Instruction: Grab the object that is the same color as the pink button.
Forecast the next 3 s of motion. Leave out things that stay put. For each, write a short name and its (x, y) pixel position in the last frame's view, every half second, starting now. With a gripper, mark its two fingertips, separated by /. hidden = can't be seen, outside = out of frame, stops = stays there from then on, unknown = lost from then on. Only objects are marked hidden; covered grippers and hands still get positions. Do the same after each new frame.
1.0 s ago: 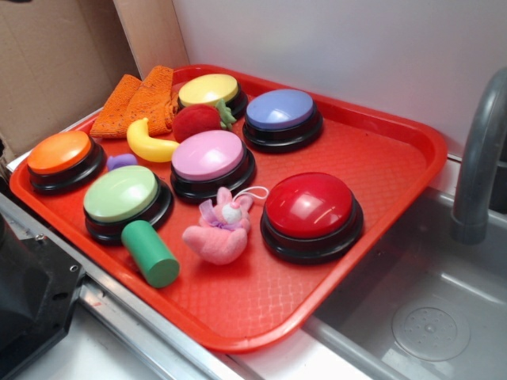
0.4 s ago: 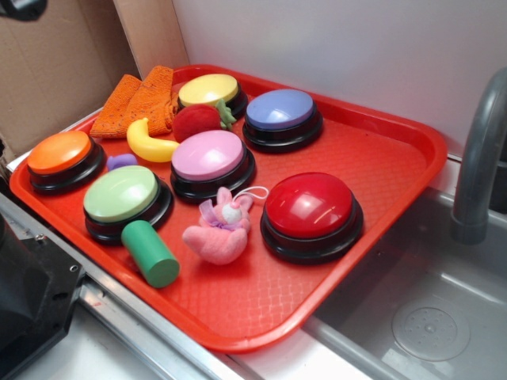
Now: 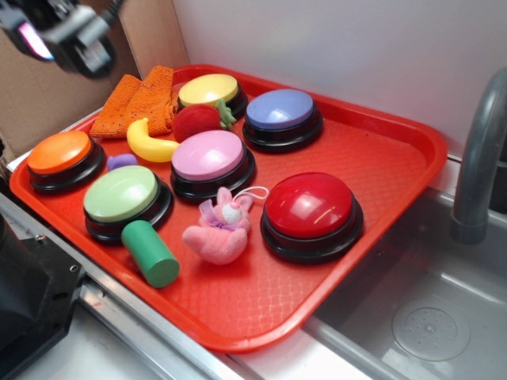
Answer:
pink plush bunny: (220, 230) (220, 230) (220, 230) (221, 230) (221, 232) (192, 173) (135, 66)
robot's right gripper: (68, 64)/(107, 76) (162, 162)/(204, 190) (193, 214)/(240, 247) (212, 239)/(259, 271) (217, 246)/(255, 270) (196, 195)/(231, 210) (132, 83)/(166, 88)

